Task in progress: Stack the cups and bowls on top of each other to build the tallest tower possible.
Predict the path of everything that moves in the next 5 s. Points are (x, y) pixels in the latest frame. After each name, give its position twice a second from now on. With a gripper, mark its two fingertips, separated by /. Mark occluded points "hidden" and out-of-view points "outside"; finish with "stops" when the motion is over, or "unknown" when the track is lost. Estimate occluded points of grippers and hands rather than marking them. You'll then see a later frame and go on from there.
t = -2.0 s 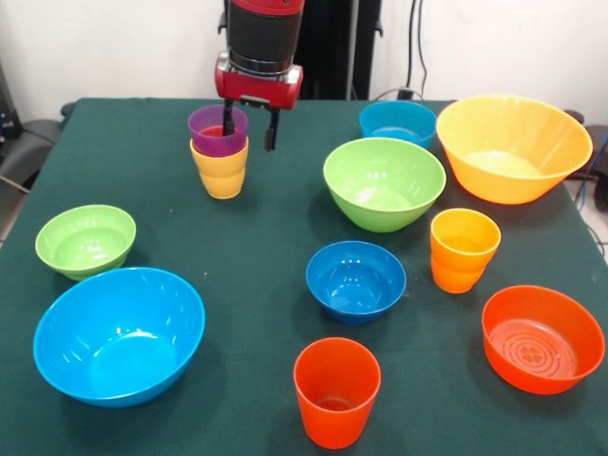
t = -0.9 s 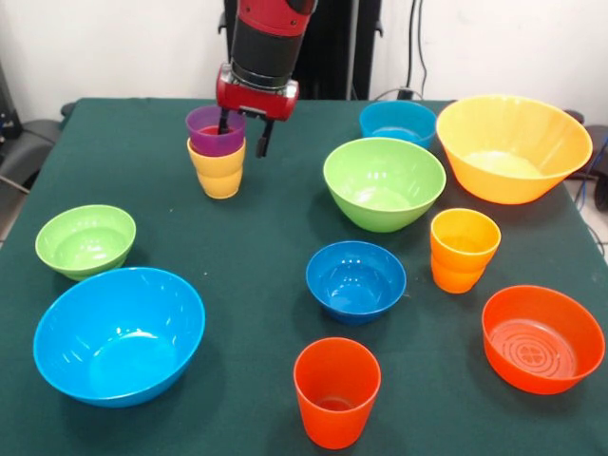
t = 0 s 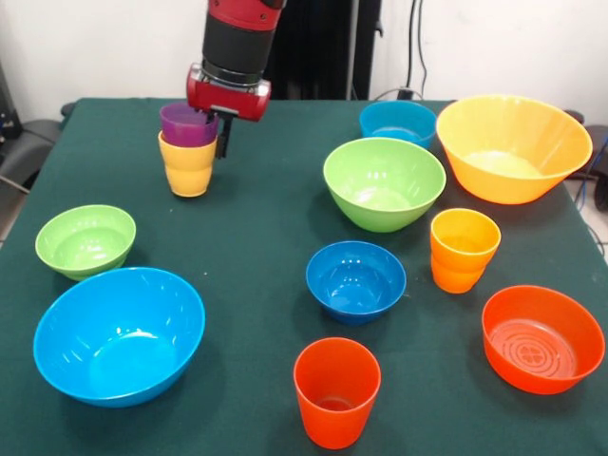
purple cup: (188, 133) (187, 135) (194, 140) (214, 150) (229, 165) (231, 178) (222, 192) (233, 206) (255, 213) (256, 211) (247, 213)
pale yellow cup: (188, 162) (187, 164) (194, 168) (214, 178) (230, 192) (231, 205) (222, 219) (234, 234) (255, 242) (256, 240) (247, 241)
gripper: (217, 157)/(217, 157) (217, 159)/(217, 159) (223, 162)/(223, 162) (240, 169)/(240, 169) (264, 187)/(264, 187) (261, 201)/(261, 201) (253, 213)/(253, 213) (261, 227)/(261, 227) (288, 236)/(288, 236) (291, 234)/(291, 234) (279, 236)/(279, 236)

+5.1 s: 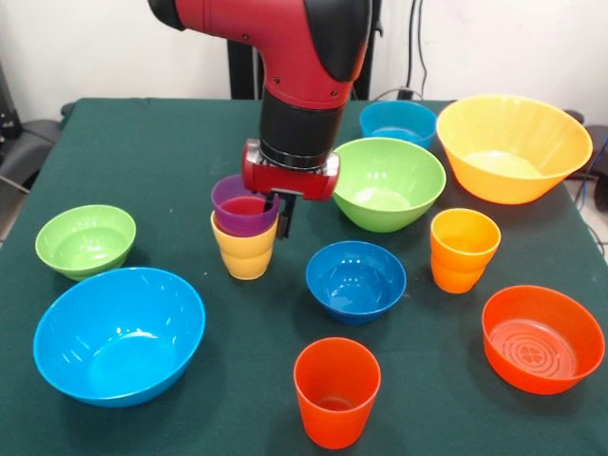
purple cup: (245, 214) (236, 216) (235, 217) (233, 220) stops
pale yellow cup: (245, 241) (236, 243) (235, 245) (234, 246) stops
gripper: (278, 237)/(278, 237) (268, 240)/(268, 240) (267, 241)/(267, 241) (266, 243)/(266, 243) (281, 251)/(248, 245) (281, 252)/(247, 247) (280, 250)/(245, 244) (277, 213)/(241, 206) (279, 171)/(240, 163) (285, 169)/(243, 161) (292, 182)/(245, 173)

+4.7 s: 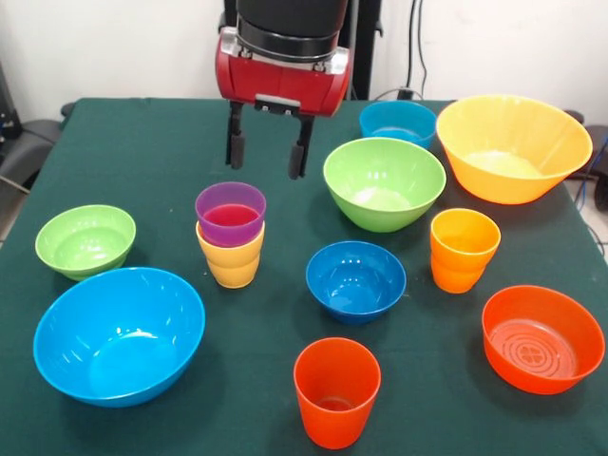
gripper: (290, 176)/(245, 168) (298, 199)/(247, 191) (314, 282)/(259, 275) (327, 369)/(272, 362) (337, 396)/(283, 390) (332, 387)/(279, 381) (328, 370)/(276, 364) (324, 385)/(275, 380) (323, 385)/(274, 379) (321, 378)/(275, 373) (318, 378)/(273, 373)

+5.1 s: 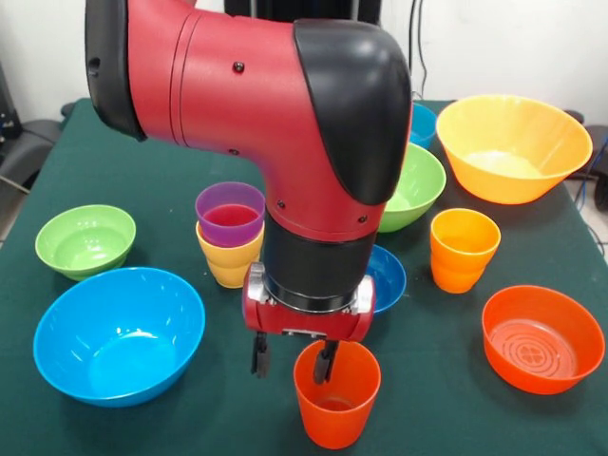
red-orange cup: (336, 392) (336, 392) (333, 393) (328, 393) (332, 390) (354, 366) (374, 308) (376, 210) (347, 121) (304, 73) (271, 79)
gripper: (316, 380)/(272, 375) (310, 400)/(267, 395) (290, 398)/(281, 397) (291, 398)/(291, 398) (292, 397)/(292, 397) (317, 376)/(317, 376) (340, 321)/(340, 321) (334, 216)/(334, 216) (307, 120)/(307, 120) (268, 77)/(268, 77) (237, 86)/(237, 86)

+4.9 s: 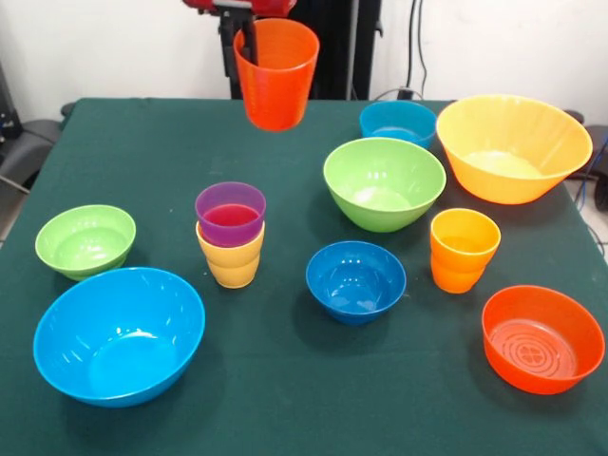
purple cup: (231, 223) (231, 223) (231, 223) (231, 223) (231, 223) (233, 221) (233, 210) (233, 215) (240, 221) (248, 226) (243, 230)
pale yellow cup: (232, 249) (232, 249) (232, 249) (232, 249) (232, 249) (233, 248) (234, 242) (234, 244) (240, 247) (245, 250) (244, 253)
red-orange cup: (275, 73) (255, 103) (252, 136) (246, 150) (240, 152) (236, 156) (233, 174) (234, 185) (243, 190) (251, 194) (245, 201)
gripper: (245, 79)/(245, 79) (225, 106)/(225, 106) (223, 140)/(223, 140) (218, 156)/(218, 156) (213, 157)/(213, 157) (209, 163)/(209, 163) (211, 182)/(211, 182) (208, 189)/(208, 189) (215, 194)/(215, 194) (226, 200)/(226, 200) (218, 208)/(218, 208)

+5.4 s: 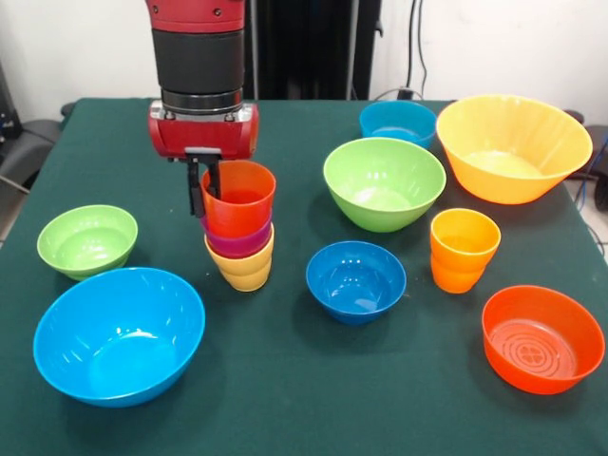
gripper: (211, 215)/(211, 215) (210, 217)/(210, 217) (210, 217)/(210, 217) (210, 216)/(210, 216) (211, 216)/(211, 216) (213, 213)/(213, 213) (221, 208)/(221, 208) (221, 208)/(221, 208) (224, 208)/(222, 208) (248, 207)/(211, 208) (250, 207)/(213, 208)

